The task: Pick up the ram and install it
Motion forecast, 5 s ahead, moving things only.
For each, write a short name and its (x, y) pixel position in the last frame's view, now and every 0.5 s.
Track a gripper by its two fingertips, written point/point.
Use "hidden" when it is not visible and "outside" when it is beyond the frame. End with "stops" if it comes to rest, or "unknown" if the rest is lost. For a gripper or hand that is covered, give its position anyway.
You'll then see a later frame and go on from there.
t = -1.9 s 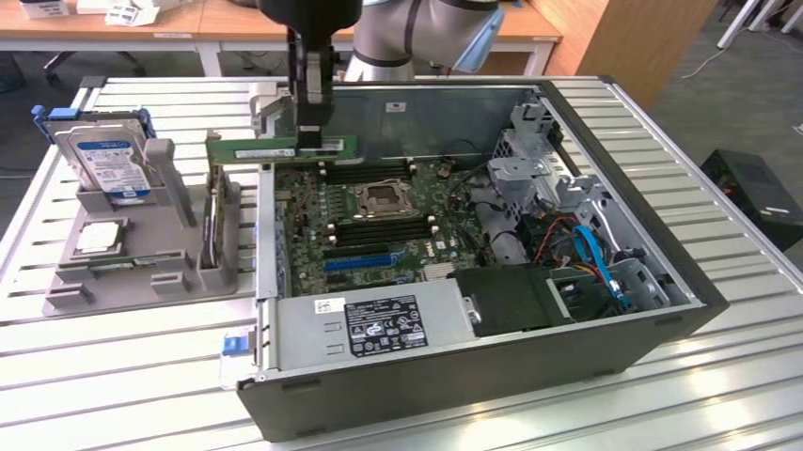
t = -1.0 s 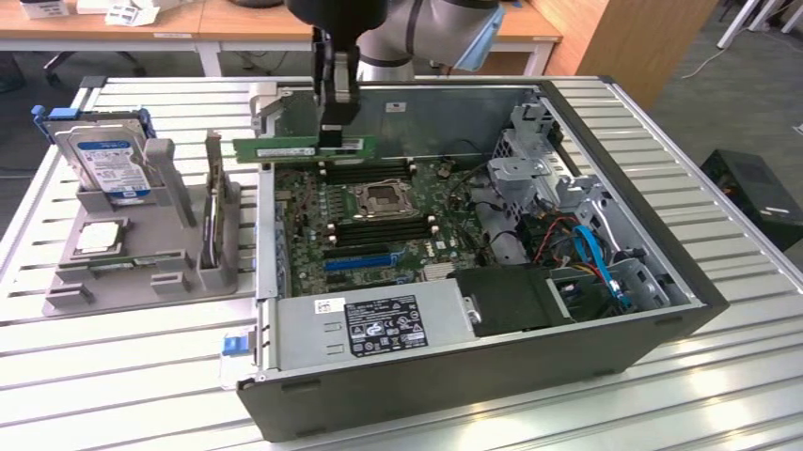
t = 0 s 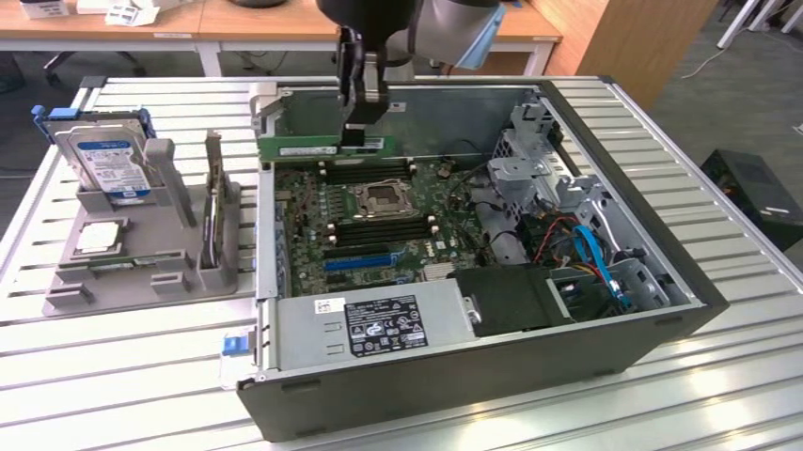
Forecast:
green RAM stick: (326, 148) (336, 148) (346, 147) (356, 147) (366, 147) (375, 146) (385, 146) (393, 145) (401, 145) stops
black robot gripper: (353, 148)/(353, 142) (363, 147)/(363, 140) (373, 147)/(373, 140) (383, 146)/(382, 140) (393, 145)/(391, 139) (401, 145)/(400, 139) (410, 144)/(409, 138) (418, 144)/(417, 138) (426, 144)/(425, 138) stops

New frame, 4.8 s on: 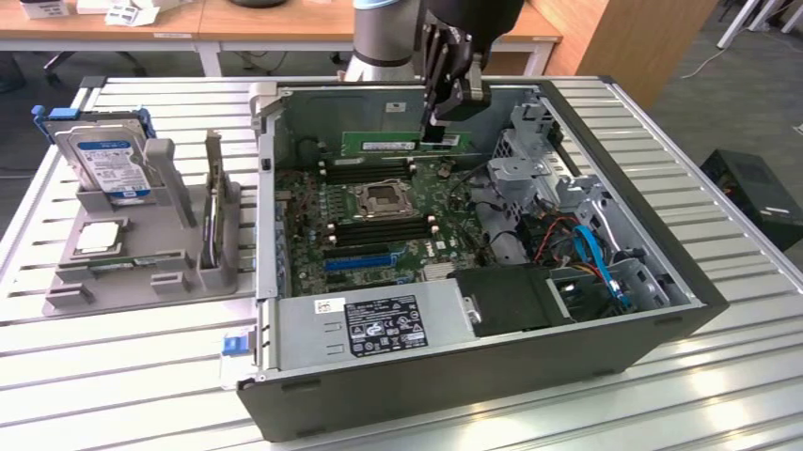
green RAM stick: (406, 144) (406, 144) (406, 144) (405, 144) (405, 144) (405, 144) (404, 142) (402, 138) (400, 134) (398, 130) (397, 126)
black robot gripper: (432, 143)/(430, 137) (432, 143)/(430, 137) (431, 143)/(430, 137) (430, 143)/(429, 137) (430, 143)/(429, 137) (430, 142)/(429, 136) (429, 141)/(428, 134) (428, 137)/(427, 131) (426, 133)/(425, 127) (424, 129)/(423, 123) (422, 125)/(421, 119)

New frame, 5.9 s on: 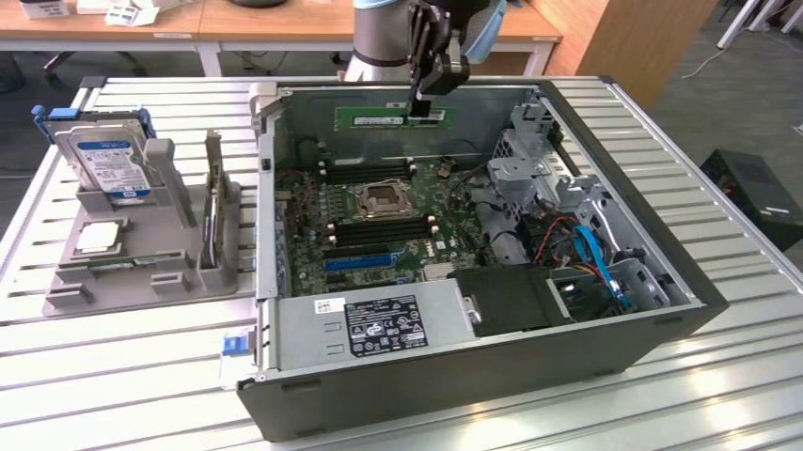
green RAM stick: (394, 119) (394, 120) (394, 121) (394, 123) (393, 127) (393, 131) (392, 136) (391, 142) stops
black robot gripper: (419, 118)/(418, 111) (419, 119)/(417, 113) (418, 120)/(417, 114) (418, 121)/(417, 115) (418, 124)/(417, 118) (417, 129)/(416, 122) (416, 134)/(414, 128) (414, 140)/(413, 134) stops

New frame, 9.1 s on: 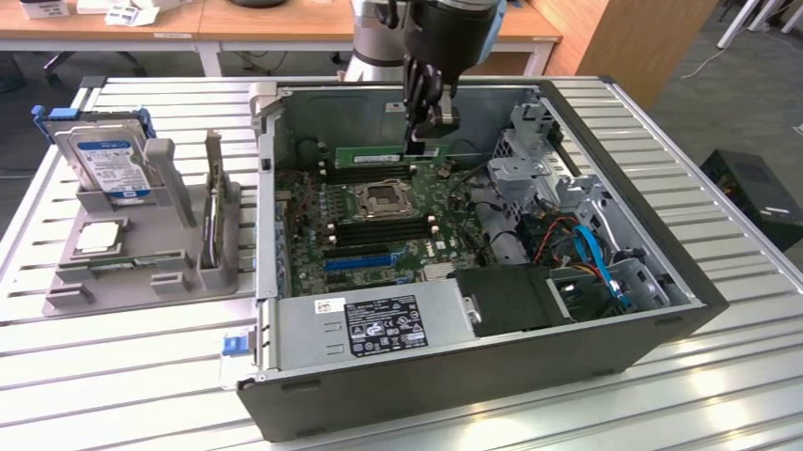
green RAM stick: (393, 158) (392, 162) (391, 166) (390, 170) (390, 175) (389, 180) (389, 183) (389, 186) (389, 190) (388, 194) (388, 198)
black robot gripper: (414, 155)/(413, 149) (413, 161)/(412, 154) (413, 165)/(412, 159) (413, 169)/(412, 163) (412, 173)/(411, 167) (412, 179)/(410, 173) (411, 182)/(409, 176) (410, 185)/(409, 179) (409, 188)/(408, 182) (408, 192)/(407, 186) (407, 196)/(406, 189)

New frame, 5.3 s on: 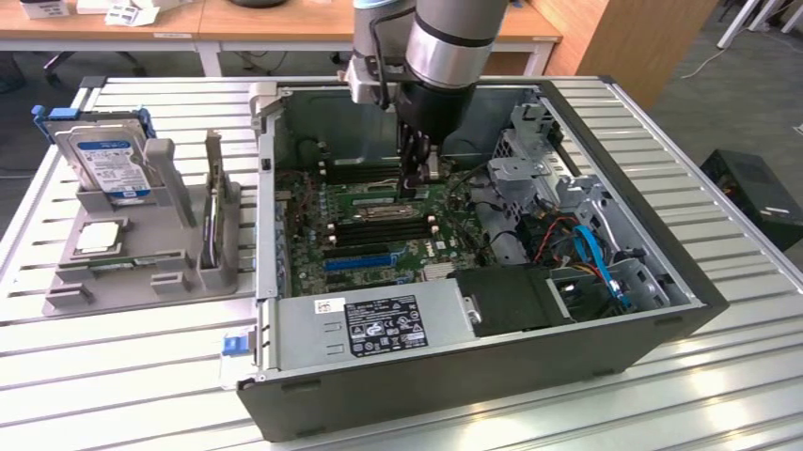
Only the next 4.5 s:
black robot gripper: (406, 198)/(405, 192) (406, 201)/(405, 195) (405, 204)/(404, 198) (405, 208)/(403, 202) (404, 211)/(403, 205) stops

